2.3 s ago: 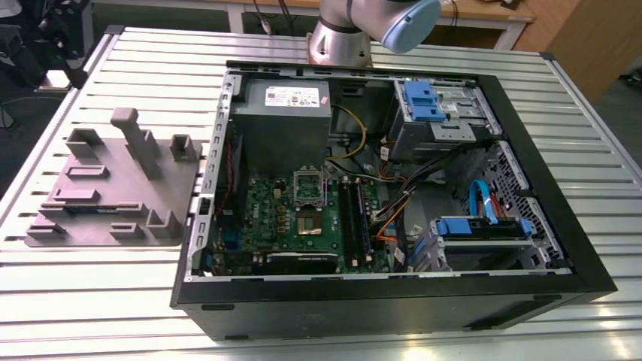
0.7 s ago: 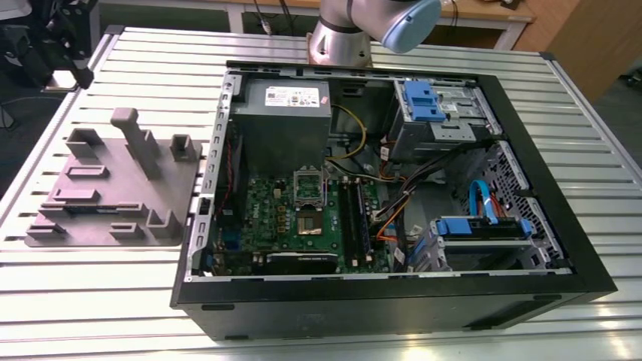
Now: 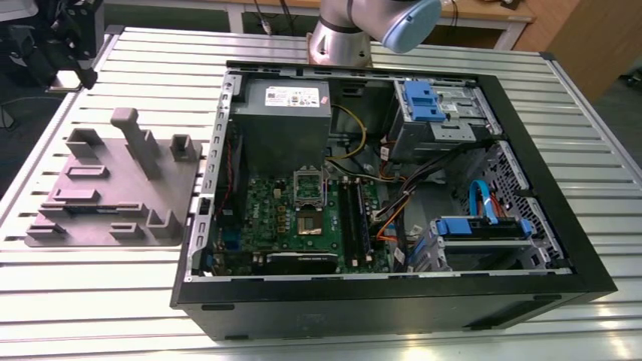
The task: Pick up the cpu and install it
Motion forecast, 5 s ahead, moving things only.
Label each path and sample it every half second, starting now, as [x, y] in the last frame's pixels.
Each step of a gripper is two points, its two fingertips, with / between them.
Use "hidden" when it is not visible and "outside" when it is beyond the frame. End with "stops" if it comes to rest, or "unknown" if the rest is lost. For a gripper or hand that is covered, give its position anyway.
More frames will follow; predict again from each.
square silver CPU: [66, 81] [67, 81] [68, 81] [69, 81] [71, 81] [73, 81] [76, 82] [79, 82] stops
gripper: [92, 93]/[57, 92] [93, 93]/[59, 92] [95, 93]/[60, 92] [95, 93]/[61, 92] [97, 93]/[62, 92] [97, 93]/[63, 92] [99, 93]/[64, 92] [99, 93]/[65, 92] [105, 93]/[71, 92] stops

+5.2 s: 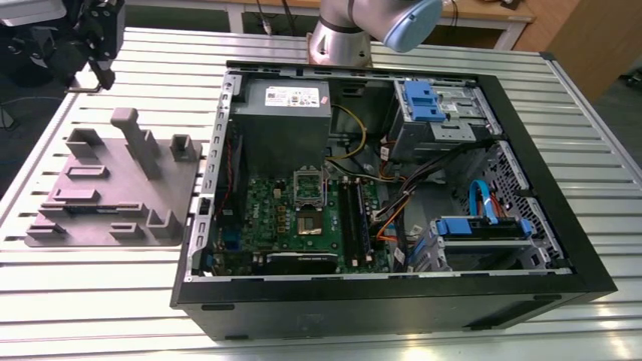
square silver CPU: [85, 82] [87, 82] [89, 82] [91, 82] [93, 82] [96, 83] [100, 83] stops
gripper: [110, 93]/[75, 92] [110, 93]/[76, 92] [113, 93]/[79, 92] [116, 93]/[81, 92] [118, 93]/[84, 92] [122, 93]/[88, 92] [125, 93]/[91, 92] [126, 93]/[92, 92] stops

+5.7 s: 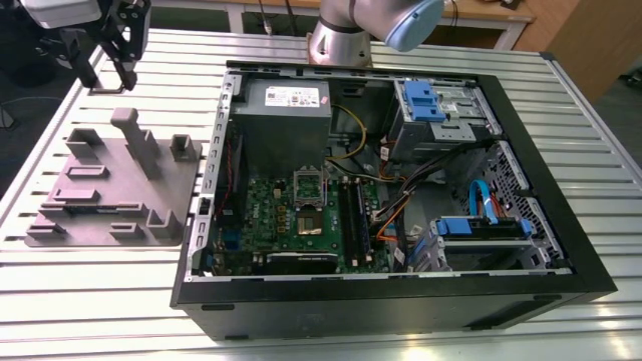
square silver CPU: [106, 83] [107, 83] [108, 83] [109, 83] [112, 83] [114, 84] [116, 84] [116, 84] [117, 84] stops
gripper: [132, 93]/[98, 92] [133, 93]/[99, 92] [134, 93]/[100, 92] [134, 93]/[100, 92] [137, 93]/[103, 92] [140, 93]/[106, 92] [141, 94]/[107, 93] stops

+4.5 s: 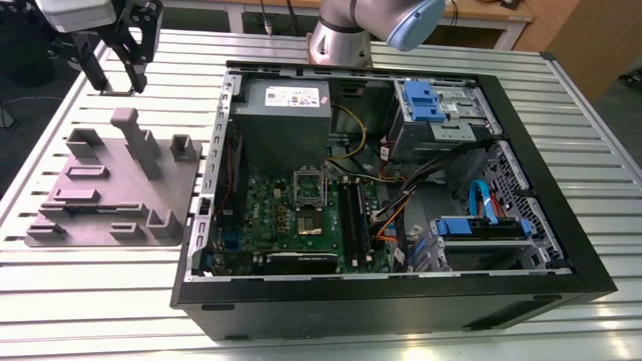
square silver CPU: [117, 84] [122, 85] [127, 85] [132, 85] [137, 86] [142, 86] [146, 86] [150, 86] [154, 86] [158, 87] [162, 87]
gripper: [142, 95]/[108, 94] [145, 95]/[112, 94] [150, 95]/[116, 94] [155, 95]/[122, 94] [160, 95]/[126, 94] [165, 95]/[131, 95] [169, 95]/[135, 95] [172, 95]/[139, 95] [176, 95]/[142, 95] [180, 95]/[146, 95] [183, 95]/[150, 95]

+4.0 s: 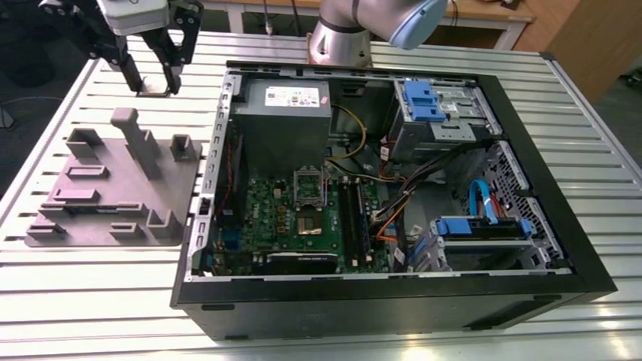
square silver CPU: [154, 86] [158, 87] [162, 87] [166, 87] [169, 87] [170, 87] [171, 87] [172, 87] [174, 87] [177, 87] [182, 88]
gripper: [176, 95]/[142, 95] [180, 95]/[146, 95] [183, 95]/[150, 95] [187, 95]/[154, 95] [190, 95]/[156, 95] [192, 95]/[159, 95] [193, 95]/[160, 95] [193, 95]/[160, 95] [194, 95]/[161, 95] [198, 96]/[165, 95] [204, 96]/[171, 95]

